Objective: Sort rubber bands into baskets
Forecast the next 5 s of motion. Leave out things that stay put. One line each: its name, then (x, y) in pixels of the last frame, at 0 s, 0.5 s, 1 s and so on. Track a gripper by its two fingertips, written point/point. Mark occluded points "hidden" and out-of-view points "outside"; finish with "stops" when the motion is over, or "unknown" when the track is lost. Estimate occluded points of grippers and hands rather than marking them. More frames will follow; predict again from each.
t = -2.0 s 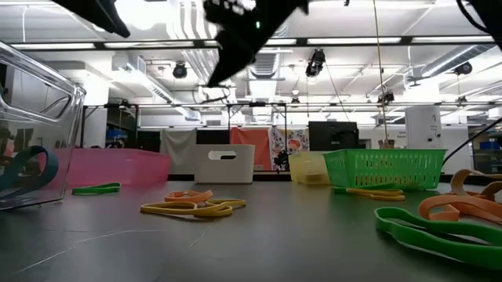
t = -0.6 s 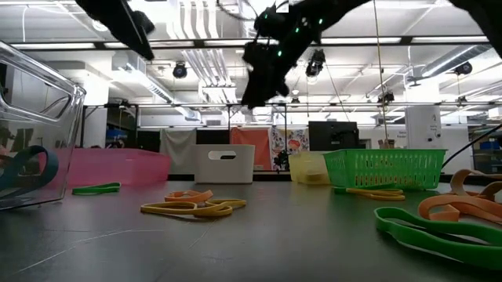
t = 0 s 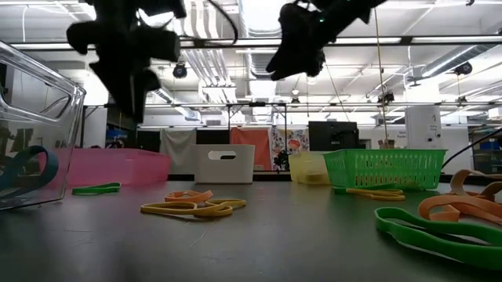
green rubber band: (96, 189) (96, 189) (96, 189) (96, 190) (99, 187) (133, 153) (205, 107) (225, 135) hidden hidden hidden
left gripper: (141, 123)/(132, 118) (116, 160)/(104, 157) (114, 170)/(105, 169) (113, 181)/(105, 180) (116, 183)/(110, 182) (151, 145)/(146, 144) (216, 99)/(213, 99) (230, 124)/(228, 124) (231, 132)/(228, 131) (220, 70)/(217, 73) (197, 30)/(194, 33)
right gripper: (266, 70)/(272, 80) (272, 61)/(277, 72) (271, 62)/(276, 73) (270, 63)/(275, 74) (269, 64)/(275, 75) (269, 64)/(275, 75) (269, 64)/(275, 75) (270, 65)/(275, 75) (272, 70)/(278, 80) (310, 78)/(314, 82) (406, 84)/(411, 88)

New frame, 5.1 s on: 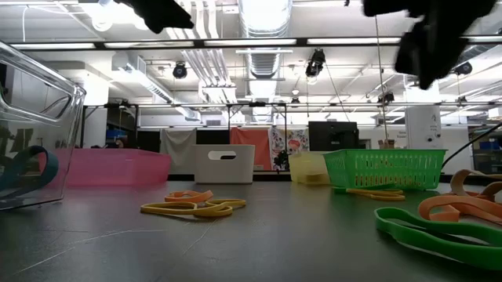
thin tan rubber band: hidden hidden hidden (425, 158) (322, 81) (249, 55) (222, 42) (221, 38) (214, 66) (173, 99) (133, 121)
left gripper: (194, 25)/(191, 28) (195, 27)/(191, 30) (196, 30)/(193, 33) (200, 35)/(197, 38) (205, 32)/(201, 36) (213, 35)/(210, 41) (219, 44)/(224, 55) (222, 53)/(225, 61) (215, 70)/(213, 72) (175, 89)/(172, 89) (137, 107)/(133, 107)
right gripper: (420, 85)/(425, 89) (464, 150)/(468, 152) (484, 196)/(487, 196) (402, 145)/(407, 146) (312, 68)/(315, 71) (249, 43)/(252, 47) (226, 32)/(229, 36) (225, 29)/(228, 34) (229, 34)/(234, 40) (234, 42)/(241, 48) (236, 48)/(245, 53)

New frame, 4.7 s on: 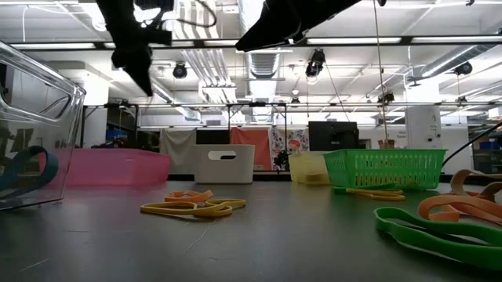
thin tan rubber band: (149, 108) (122, 129) hidden hidden hidden hidden hidden hidden hidden hidden hidden
orange rubber band: (469, 198) (469, 198) (469, 198) (469, 198) (469, 198) (469, 199) (455, 191) (384, 144) (334, 113) (360, 153) (369, 179)
left gripper: (152, 96)/(149, 96) (126, 115)/(122, 115) (135, 117)/(131, 114) (176, 80)/(173, 81) (198, 58)/(195, 61) (201, 58)/(198, 61) (202, 62)/(199, 65) (205, 57)/(202, 60) stops
right gripper: (235, 45)/(243, 51) (237, 49)/(246, 55) (246, 64)/(254, 70) (304, 99)/(310, 100) (403, 135)/(413, 135) (459, 181)/(480, 181) (446, 193)/(453, 194) (370, 134)/(376, 136) (318, 95)/(322, 98) (346, 127)/(350, 129) (371, 125)/(375, 126)

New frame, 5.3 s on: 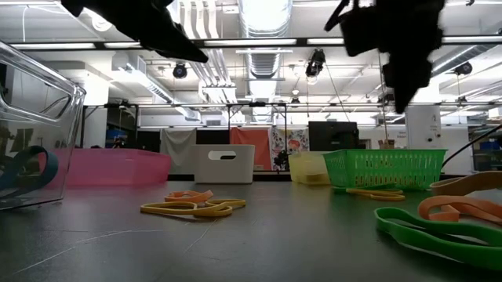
wide tan rubber band: (473, 185) (475, 185) (463, 175) (391, 124) (328, 96) (319, 142) (318, 168) (317, 176) stops
left gripper: (209, 59)/(206, 63) (209, 60)/(206, 64) (209, 62)/(206, 65) (209, 62)/(206, 65) (210, 62)/(207, 66) (210, 64)/(207, 68) (211, 65)/(208, 69) (211, 66)/(207, 70) (211, 65)/(208, 68) (212, 63)/(209, 67) (220, 50)/(217, 54)
right gripper: (397, 112)/(402, 113) (454, 162)/(457, 162) (482, 189)/(484, 190) (391, 125)/(395, 127) (318, 83)/(322, 84) (313, 121)/(322, 124) (310, 129)/(322, 133) (328, 100)/(335, 103) (426, 116)/(438, 119) (494, 166)/(500, 167) (450, 142)/(451, 143)

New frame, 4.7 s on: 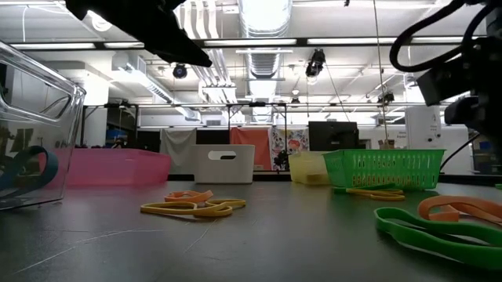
wide blue rubber band: hidden hidden hidden (285, 42) (256, 43) hidden hidden hidden hidden hidden (9, 174)
left gripper: (213, 63)/(209, 67) (224, 41)/(222, 45) (236, 20)/(234, 24) (245, 9)/(243, 14) (250, 13)/(248, 18) outside outside outside outside outside outside
right gripper: (500, 184)/(500, 184) (415, 113)/(416, 115) (328, 42)/(331, 45) (269, 0)/(273, 3) (252, 0)/(257, 1) (246, 3)/(253, 5) (249, 7)/(256, 13) (252, 12)/(259, 20) (256, 15)/(262, 27) (260, 18)/(264, 32) (260, 32)/(265, 47)

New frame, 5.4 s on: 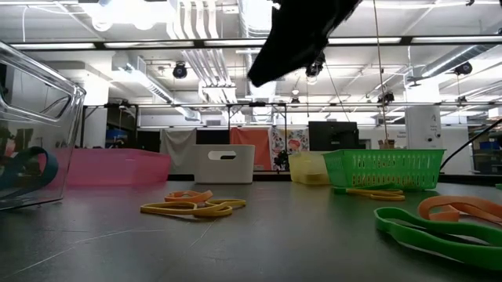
orange rubber band: (189, 197) (189, 197) (189, 197) (189, 197) (210, 136) (336, 114) (367, 160) (380, 179) stops
right gripper: (248, 76)/(256, 87) (198, 145)/(213, 150) (184, 199)/(202, 197) (187, 197)/(192, 197) (209, 118)/(214, 122) (333, 99)/(336, 100) (359, 112)/(365, 113) (328, 97)/(335, 102) (311, 113)/(318, 119) (328, 160)/(338, 163) (334, 189)/(343, 190)

